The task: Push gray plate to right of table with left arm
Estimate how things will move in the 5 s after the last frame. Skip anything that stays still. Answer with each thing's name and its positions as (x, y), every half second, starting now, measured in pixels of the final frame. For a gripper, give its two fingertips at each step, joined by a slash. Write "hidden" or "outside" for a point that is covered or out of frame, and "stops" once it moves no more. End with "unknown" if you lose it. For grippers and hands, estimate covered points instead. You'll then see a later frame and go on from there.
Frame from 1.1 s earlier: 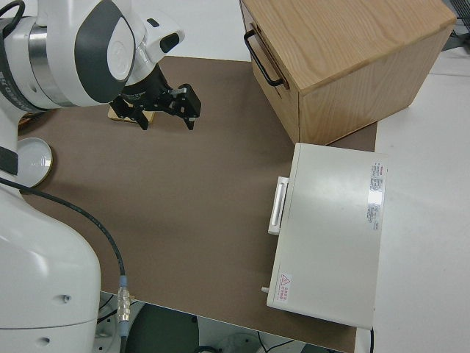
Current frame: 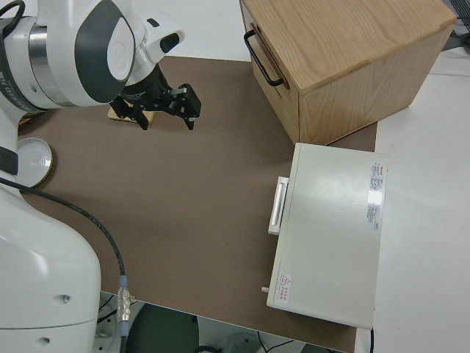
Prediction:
gray plate: (26, 163) (26, 163) (26, 163) (26, 163) (26, 163) (26, 163) (26, 163) (26, 163) (27, 165) (29, 166) (50, 169)
left gripper: outside outside outside outside outside outside outside outside outside (9, 166)/(7, 168) (30, 169)/(28, 171)

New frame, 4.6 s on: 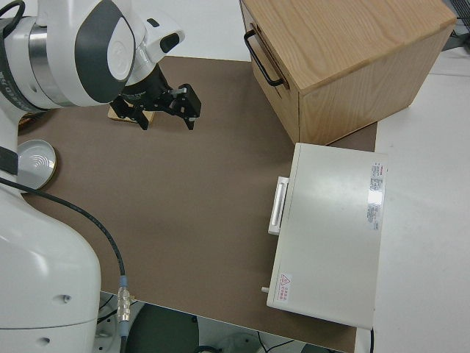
gray plate: (29, 166) (56, 169) (83, 173) (115, 181) (138, 182) (160, 182) (164, 183) (167, 184) stops
left gripper: (9, 166)/(7, 168) (35, 169)/(33, 172) (62, 173)/(60, 176) (93, 182)/(91, 185) (115, 184)/(113, 186) (137, 186)/(135, 188) (142, 183)/(139, 185) (147, 180)/(142, 181) (151, 177)/(145, 179) outside outside

